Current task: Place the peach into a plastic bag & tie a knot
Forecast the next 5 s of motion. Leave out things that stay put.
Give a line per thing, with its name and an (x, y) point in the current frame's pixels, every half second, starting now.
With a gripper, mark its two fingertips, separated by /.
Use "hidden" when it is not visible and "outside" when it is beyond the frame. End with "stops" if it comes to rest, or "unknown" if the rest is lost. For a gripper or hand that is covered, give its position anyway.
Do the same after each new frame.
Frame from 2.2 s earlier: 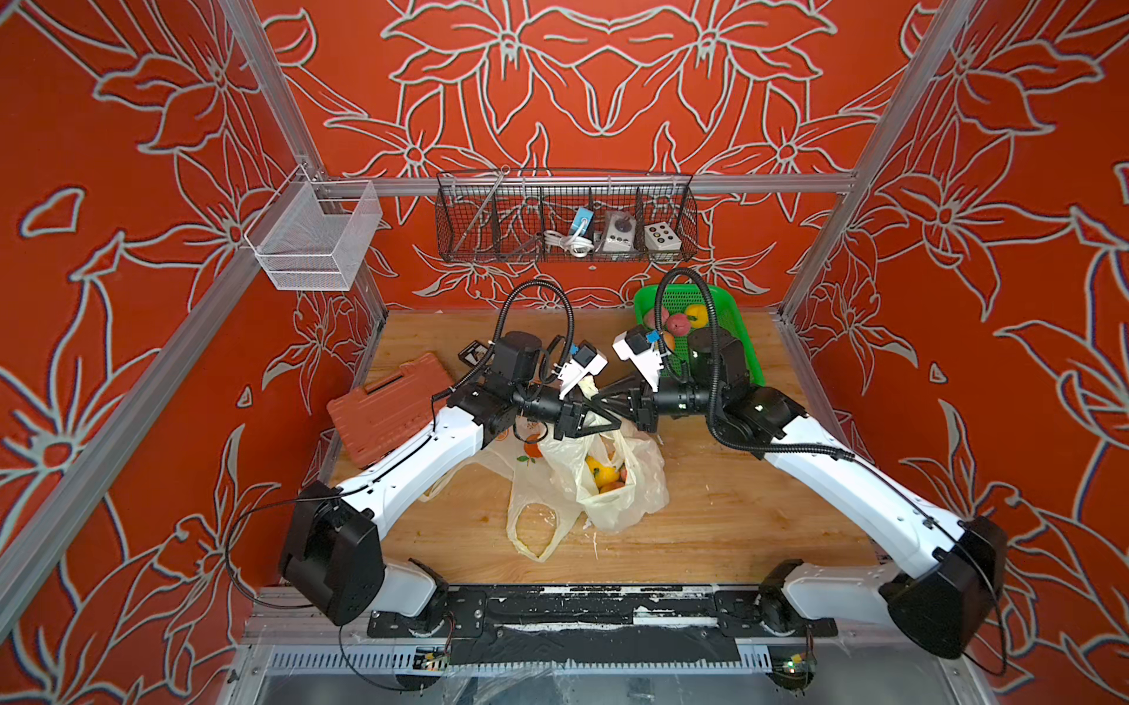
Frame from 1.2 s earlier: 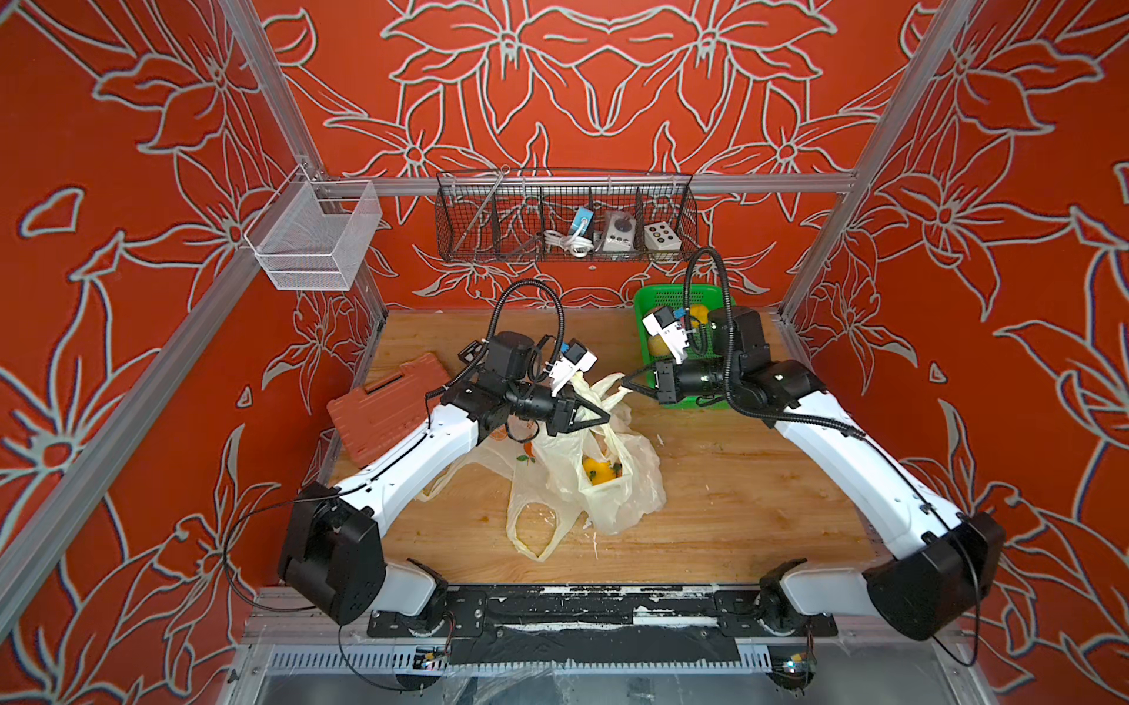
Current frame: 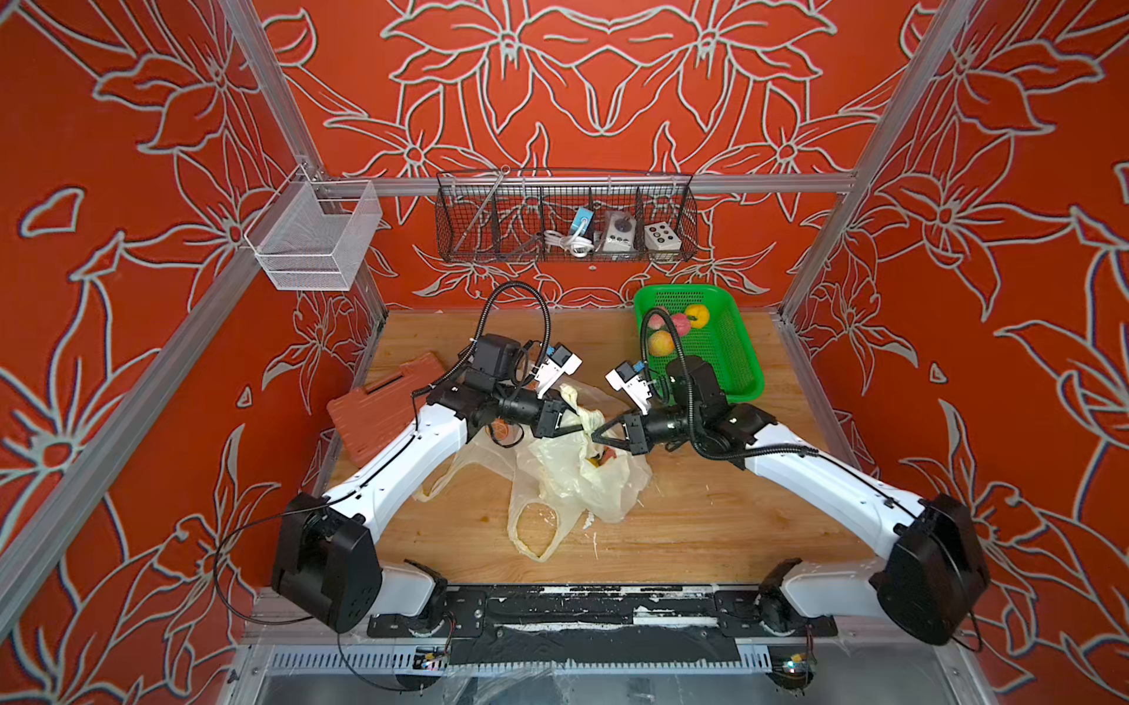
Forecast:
robot's left gripper: (590, 419)/(593, 424) (583, 423)/(590, 432) (586, 424)/(587, 424) (584, 428)/(584, 428) (579, 426)/(584, 433) (587, 422)/(591, 429) (593, 428)/(593, 429) stops
robot's right gripper: (593, 438)/(593, 438) (593, 439)/(593, 439) (596, 437)/(596, 437) (585, 436)/(585, 436) (591, 426)/(591, 426) (583, 446)/(583, 446) (582, 445)/(582, 445) (623, 426)/(629, 419) (604, 455)/(611, 429) (587, 448)/(591, 428) (581, 433)/(581, 433)

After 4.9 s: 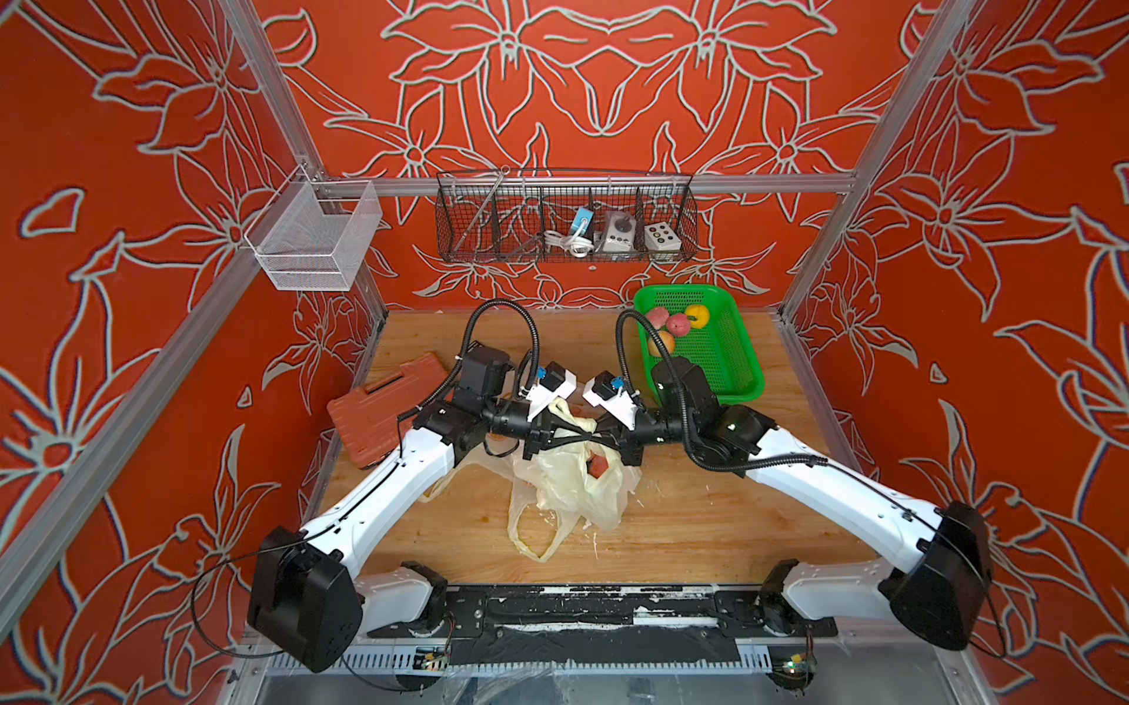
plastic bag with orange print: (580, 471) (579, 456) (583, 452) (578, 446) (557, 452) (556, 457) (556, 458) (565, 461) (574, 440) (565, 446) (571, 456)
robot's left gripper: (590, 435)/(590, 436) (573, 428)/(576, 440) (610, 430)/(614, 447) (569, 416)/(584, 453) (561, 395)/(577, 417) (551, 380)/(576, 397) (536, 393)/(545, 398) (576, 417)/(583, 426) (579, 409)/(590, 423) (560, 399)/(568, 408) (568, 399)/(568, 400)
robot's right gripper: (581, 435)/(581, 434) (589, 411)/(589, 411) (583, 397)/(583, 396) (587, 390)/(588, 390) (583, 399)/(583, 399) (582, 407)/(582, 407) (582, 408)/(582, 408) (572, 404)/(573, 404) stops

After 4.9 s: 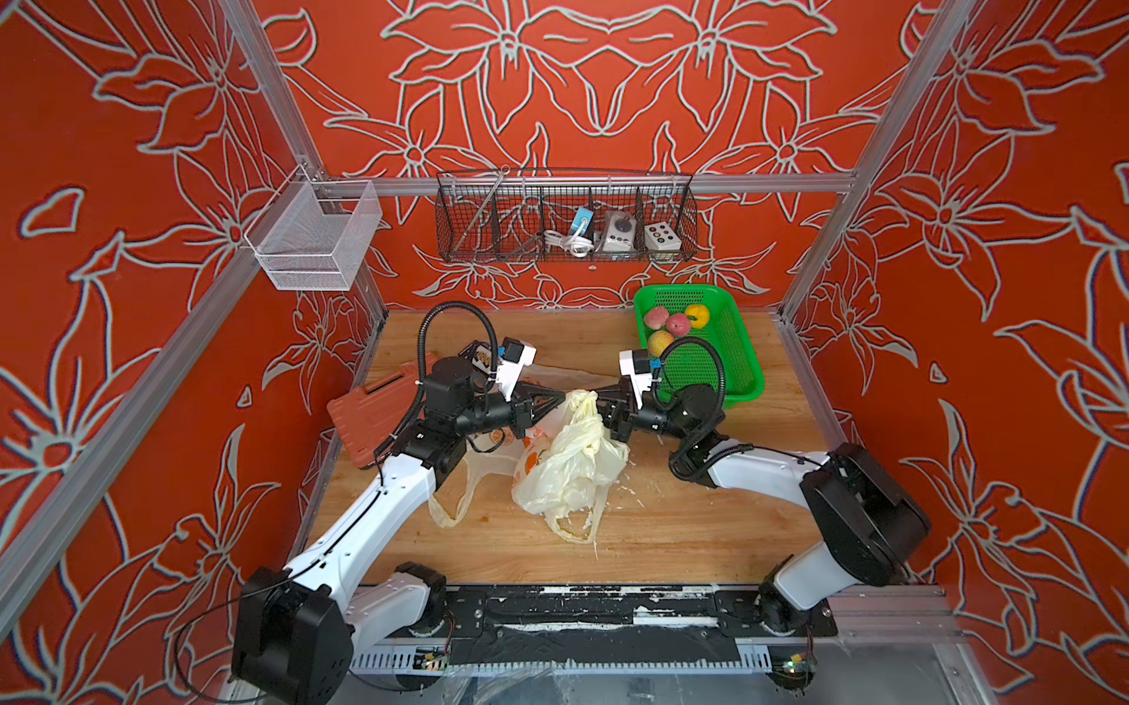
plastic bag with orange print: (571, 456) (570, 455) (578, 455) (579, 456) (574, 455) (570, 455) (570, 461) (565, 435) stops
robot's left gripper: (564, 396)/(564, 397) (569, 409)/(569, 410) (576, 405)/(581, 411) (578, 406)/(583, 412) (572, 407)/(578, 414) (575, 406)/(579, 411) (575, 411)/(575, 412) (564, 388)/(564, 388) (565, 379)/(566, 379) (572, 388)/(572, 388) (571, 387)/(572, 387)
robot's right gripper: (574, 398)/(574, 398) (573, 395)/(573, 395) (572, 397)/(572, 397) (571, 397)/(571, 397) (572, 398)/(572, 398) (568, 403)/(568, 403) (574, 404)/(575, 397) (613, 392)/(616, 390) (597, 434)/(613, 428) (573, 430)/(592, 424) (569, 420)/(590, 415)

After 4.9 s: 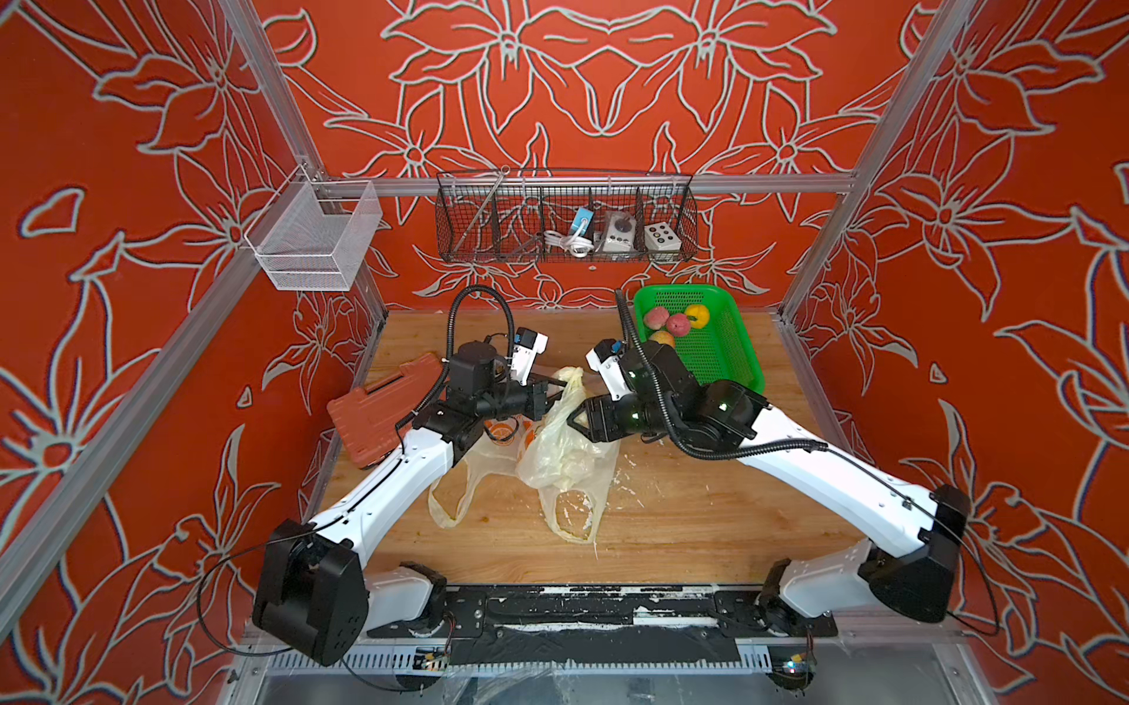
plastic bag with orange print: (563, 435) (566, 435) (582, 442) (591, 444) (593, 437) (594, 437) (591, 441) (587, 447) (587, 455) (628, 421) (693, 435)
robot's left gripper: (572, 387)/(572, 387) (572, 386)/(573, 386) (570, 396)/(570, 397) (571, 408)/(571, 408) (538, 402)/(539, 402) (545, 409)/(555, 408) (537, 401)/(538, 401) (523, 405)/(523, 405) (551, 407)/(554, 407) (507, 376)/(536, 376) (488, 380)/(522, 378)
robot's right gripper: (568, 420)/(589, 415) (569, 422)/(589, 417) (608, 413)/(609, 413) (638, 401)/(638, 401) (657, 406)/(657, 406) (647, 414)/(648, 414) (660, 415)/(660, 415) (676, 424)/(692, 426) (597, 425)/(629, 418) (629, 410)/(629, 410) (801, 430)/(804, 431)

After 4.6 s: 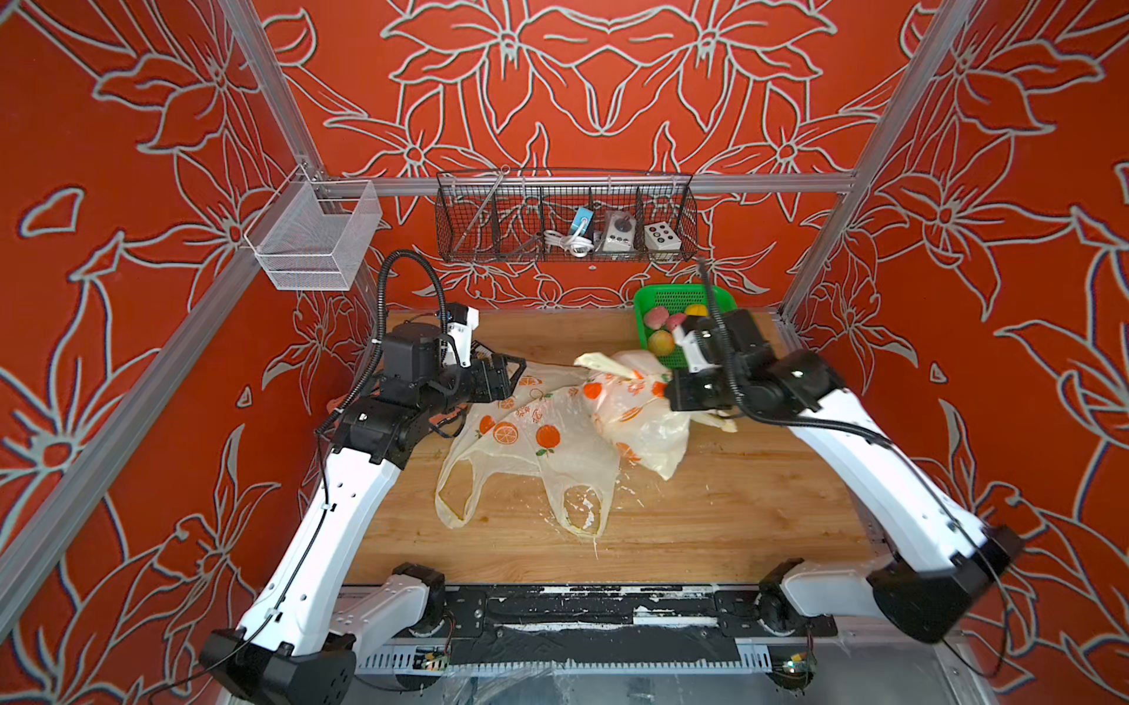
plastic bag with orange print: (639, 412) (707, 441) (775, 470) (805, 479) stops
plastic bag with orange print: (534, 439) (534, 439) (534, 439) (534, 439) (540, 433) (549, 418) (559, 415) (568, 409) (547, 407) (557, 398) (568, 392)
robot's left gripper: (490, 365)/(524, 364) (490, 382)/(523, 380) (451, 389)/(485, 381) (411, 406)/(445, 390) (412, 404)/(445, 390) (460, 394)/(496, 390) (512, 366)/(545, 389) (549, 369)/(550, 369) (540, 388)/(541, 387) (552, 376)/(553, 376) (569, 372)/(570, 372)
robot's right gripper: (667, 392)/(667, 392) (792, 439)/(804, 443) (680, 415)/(724, 402) (556, 502)/(581, 486) (555, 492)/(555, 492) (573, 351)/(573, 351) (572, 343)/(572, 343) (581, 314)/(581, 314) (564, 301)/(572, 310) (677, 327)/(697, 340) (665, 344)/(697, 359)

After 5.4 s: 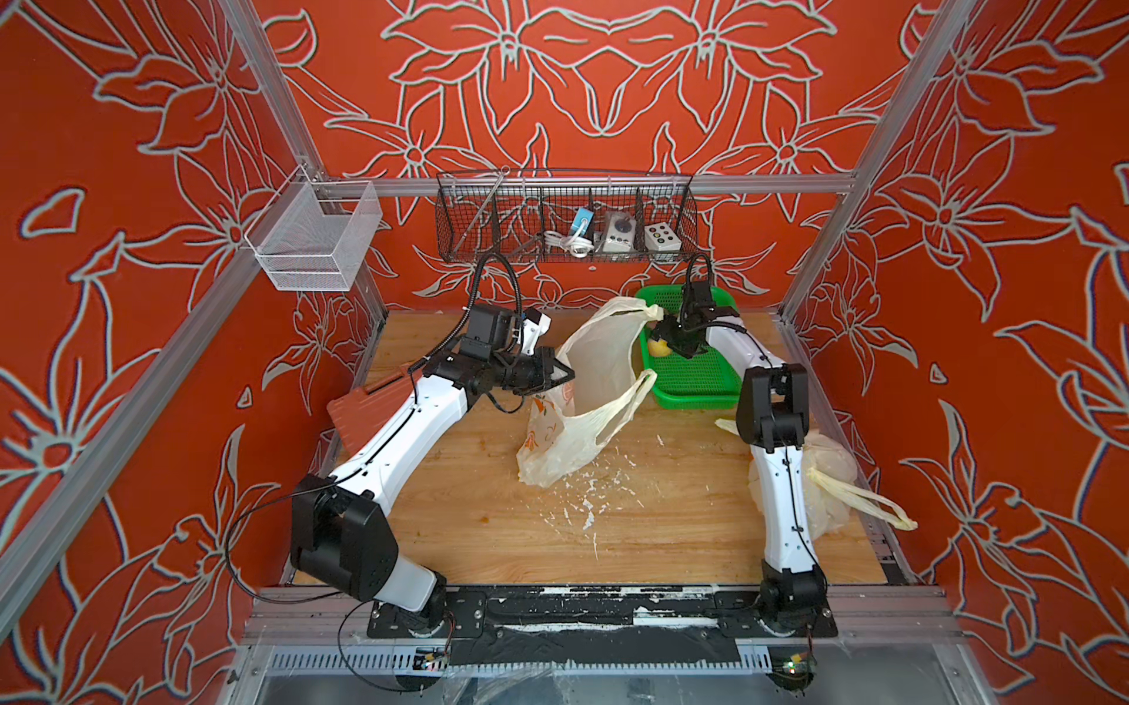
yellow-orange peach: (660, 344) (683, 358) (632, 377) (586, 409) (571, 405) (569, 404) (569, 405) (569, 405) (577, 406) (590, 412) (582, 403)
pink peach: hidden (677, 326) hidden (677, 326) (677, 326) (677, 326) hidden (697, 379) (657, 405) (617, 405) hidden
robot's left gripper: (573, 374)/(574, 374) (573, 367)/(574, 367) (589, 369)/(590, 369) (578, 376)/(579, 375) (565, 366)/(566, 365) (575, 367)/(576, 366) (576, 370)/(577, 370) (576, 368)/(577, 368) (584, 363)/(585, 363) (596, 383)/(597, 382) (571, 369)/(572, 368)
robot's right gripper: (652, 334)/(672, 347) (677, 349)/(693, 359) (628, 369)/(644, 376) (599, 386)/(625, 395) (692, 353)/(714, 369) (673, 315)/(698, 332) (672, 319)/(685, 328) (683, 349)/(699, 360) (654, 416)/(671, 423) (600, 392)/(615, 397) (609, 387)/(639, 393)

